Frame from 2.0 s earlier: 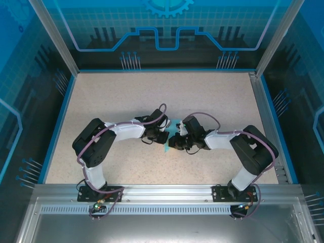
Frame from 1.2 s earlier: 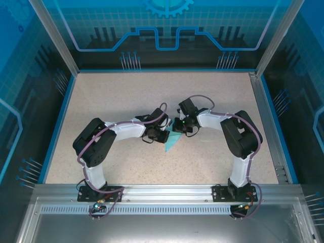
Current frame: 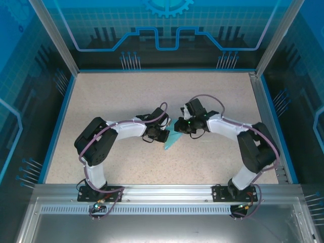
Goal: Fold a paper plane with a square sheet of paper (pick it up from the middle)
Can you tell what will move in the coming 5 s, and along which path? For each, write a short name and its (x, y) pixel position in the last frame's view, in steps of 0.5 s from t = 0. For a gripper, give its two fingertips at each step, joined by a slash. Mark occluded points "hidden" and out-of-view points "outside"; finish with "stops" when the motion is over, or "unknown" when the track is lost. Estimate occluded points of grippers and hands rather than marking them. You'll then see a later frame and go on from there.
robot's right gripper: (175, 130)/(176, 130) (169, 146)/(170, 147) (165, 145)/(166, 146) (166, 148)/(167, 148) (166, 148)/(167, 149) (165, 150)/(166, 151) (169, 144)/(170, 144) (169, 144)/(170, 145) (172, 137)/(173, 138) (173, 139)/(174, 139) (176, 136)/(177, 137)

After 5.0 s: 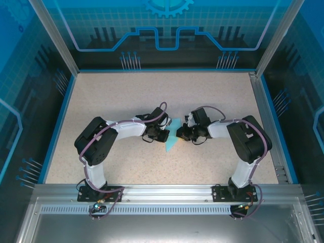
robot's right gripper: (176, 136)/(177, 136) (179, 132)/(180, 133) (180, 134)/(180, 134) (174, 128)/(175, 128) (174, 135)/(174, 135) (173, 134)/(174, 135) (173, 134)/(174, 135) (174, 131)/(175, 131) (177, 135)/(178, 135) (179, 132)/(180, 133) (174, 131)/(174, 132)

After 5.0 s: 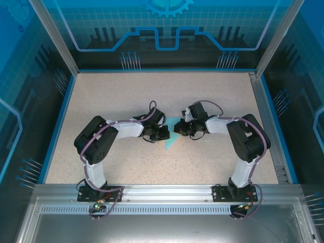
robot's left gripper: (167, 138)/(168, 138) (166, 137)/(168, 136) (171, 143)/(173, 142) (169, 147)/(170, 146) (167, 149)/(168, 149) (163, 151)/(165, 151) (170, 134)/(171, 134) (164, 138)/(166, 137) (163, 138)/(165, 138) (164, 138)/(165, 138) (162, 136)/(166, 135)
robot's right gripper: (174, 131)/(174, 132) (174, 133)/(174, 133) (174, 133)/(174, 133) (174, 133)/(174, 133) (173, 133)/(174, 134) (173, 133)/(174, 134) (175, 127)/(178, 129) (179, 132)/(183, 134) (177, 134)/(181, 136) (176, 132)/(179, 134) (176, 132)/(177, 133)

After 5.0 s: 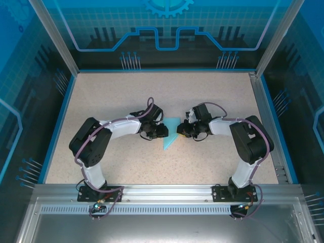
robot's left gripper: (162, 136)/(166, 135) (165, 140)/(173, 141) (163, 145)/(171, 147) (165, 142)/(171, 144) (165, 142)/(168, 143) (165, 143)/(166, 143) (159, 142)/(159, 142) (160, 142)/(161, 142) stops
robot's right gripper: (176, 132)/(177, 133) (174, 133)/(175, 133) (174, 130)/(175, 131) (174, 130)/(175, 131) (174, 130)/(175, 131) (174, 130)/(175, 130) (178, 126)/(181, 128) (170, 131)/(172, 131) (164, 132)/(165, 132) stops

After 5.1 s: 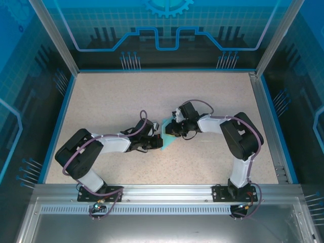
robot's left gripper: (162, 144)/(162, 144) (163, 144)/(163, 144) (163, 144)/(163, 144) (162, 144)/(163, 144) (163, 144)/(163, 144) (163, 144)/(163, 144) (163, 144)/(163, 144) (162, 142)/(164, 141) (166, 140)/(168, 139) (165, 143)/(167, 142) (165, 147)/(167, 146)

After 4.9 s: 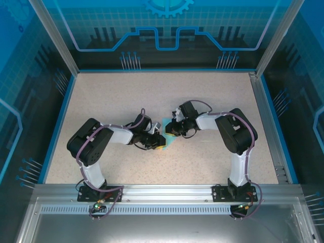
robot's right gripper: (165, 133)/(167, 133) (165, 133)/(167, 133) (165, 133)/(167, 133) (165, 133)/(167, 133) (166, 132)/(167, 133) (169, 124)/(170, 125) (166, 133)/(167, 133) (168, 127)/(169, 128) (169, 124)/(170, 124) (171, 121)/(172, 122) (174, 117)/(175, 118)

